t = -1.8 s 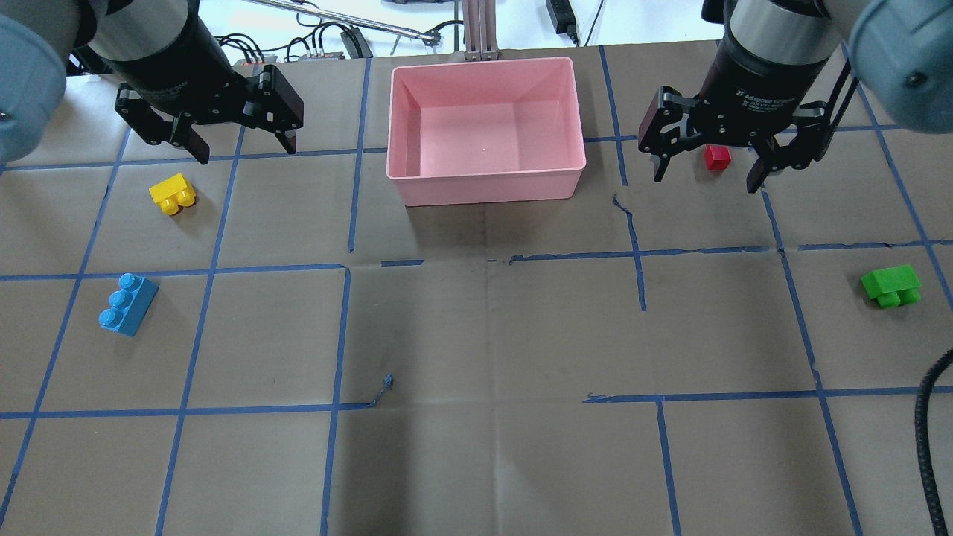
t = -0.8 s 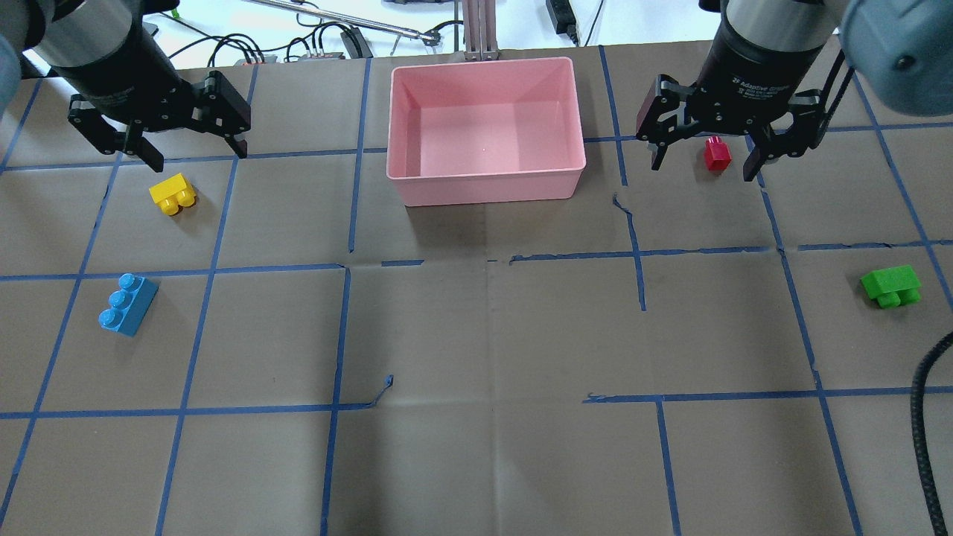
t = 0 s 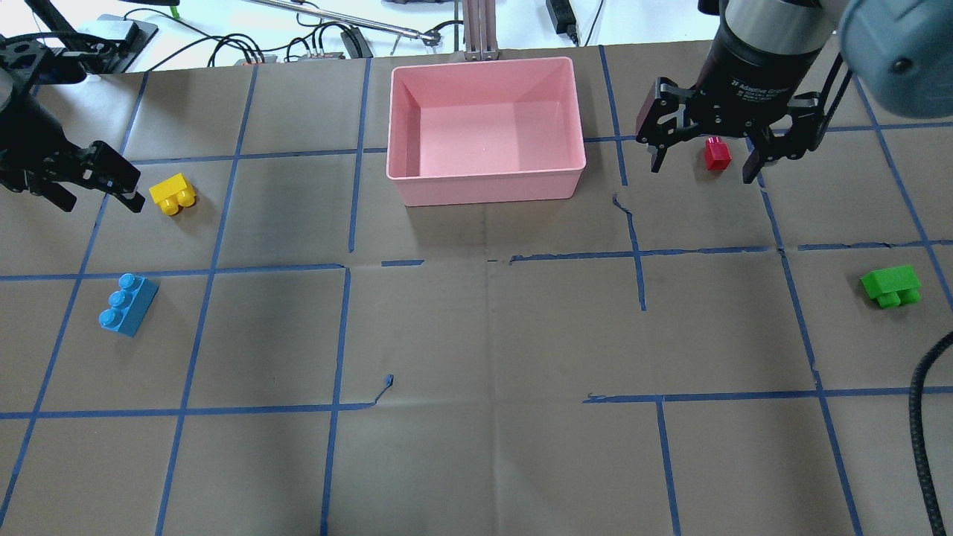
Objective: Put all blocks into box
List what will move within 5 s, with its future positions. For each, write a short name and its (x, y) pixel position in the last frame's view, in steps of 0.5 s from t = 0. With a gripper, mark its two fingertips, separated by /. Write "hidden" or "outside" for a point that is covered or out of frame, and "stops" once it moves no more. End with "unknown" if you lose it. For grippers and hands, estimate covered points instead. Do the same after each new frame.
blue block: (128, 304) (128, 304) (128, 304) (128, 304) (128, 291) (170, 222) (238, 179) (395, 132) (433, 150) (442, 156) (448, 159)
green block: (890, 286) (890, 286) (890, 286) (890, 286) (890, 286) (890, 286) (890, 286) (890, 286) (890, 286) (895, 243) (885, 178)
robot's left gripper: (83, 209)/(139, 216) (96, 227)/(138, 243) (110, 270)/(147, 288) (125, 283)/(157, 299) (131, 281)/(146, 287) (171, 207)/(188, 211) (284, 138)/(303, 140) (392, 113)/(411, 117) (421, 123)/(447, 130) (339, 96)/(389, 105) (206, 106)/(253, 118)
robot's right gripper: (658, 168)/(741, 178) (711, 151)/(795, 160) (825, 156)/(906, 158) (949, 180)/outside (944, 208)/outside (902, 253)/outside (882, 289)/(936, 286) (871, 298)/(923, 296) (871, 298)/(917, 296) (881, 277)/(920, 274) (873, 191)/(915, 186)

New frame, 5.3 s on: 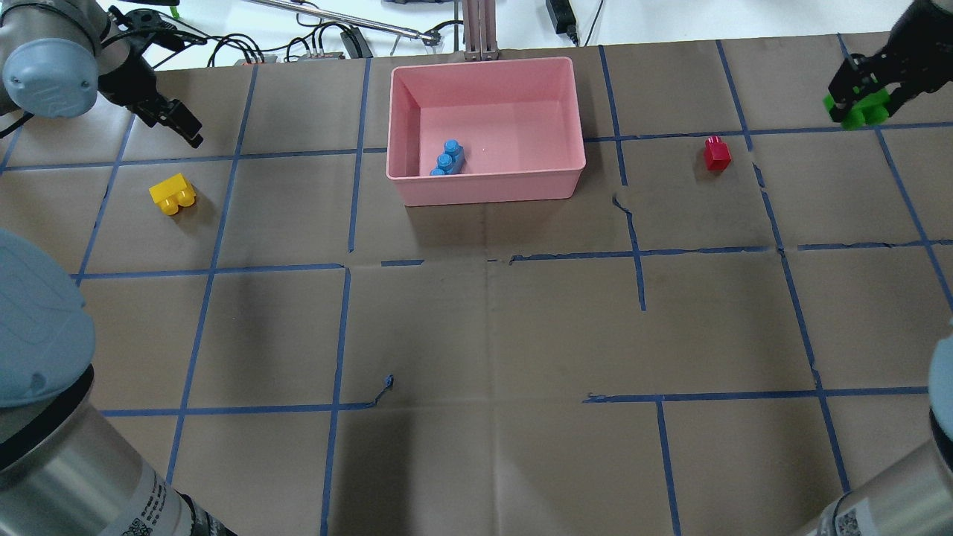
yellow block: (173, 194) (173, 194) (173, 194) (173, 194) (173, 194) (251, 168) (330, 142) (408, 116) (417, 160) (423, 163) (424, 164)
green block: (858, 106) (735, 90) (612, 74) (556, 108) (532, 141) (536, 141) (540, 141) stops
red block: (716, 153) (716, 153) (716, 153) (716, 153) (716, 153) (716, 153) (716, 153) (716, 153) (717, 153) (721, 151) (707, 115)
robot's left gripper: (158, 124)/(199, 142) (148, 153)/(177, 180) (166, 176)/(190, 206) (166, 188)/(189, 216) (167, 186)/(185, 205) (190, 167)/(216, 179) (296, 130)/(328, 132) (393, 119)/(428, 118) (407, 116)/(459, 118) (343, 128)/(403, 127) (272, 147)/(344, 143)
robot's right gripper: (833, 121)/(878, 117) (686, 77)/(734, 76) (555, 99)/(596, 101) (518, 127)/(555, 131) (510, 109)/(561, 117) (568, 76)/(623, 83) (668, 82)/(722, 82) (695, 127)/(744, 125) (693, 149)/(734, 147) (709, 151)/(726, 150) (716, 112)/(735, 111)

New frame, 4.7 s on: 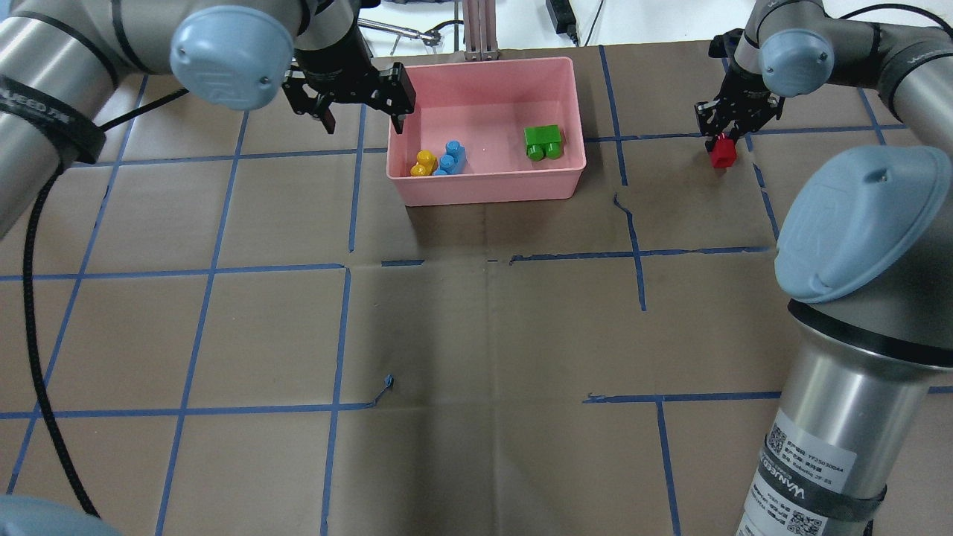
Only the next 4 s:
red block: (722, 150) (700, 98) (639, 67) (562, 97) (535, 128) (545, 145) (555, 162) stops
robot's left gripper: (313, 136)/(378, 134) (261, 150)/(335, 145) (251, 163)/(326, 158) (246, 168)/(322, 163) stops
robot's right gripper: (711, 144)/(729, 143) (712, 93)/(732, 92) (626, 63)/(647, 63) (531, 100)/(551, 102) (521, 121)/(546, 122) (523, 95)/(577, 98) (592, 65)/(657, 65) (637, 103)/(712, 103) (644, 169)/(724, 171)

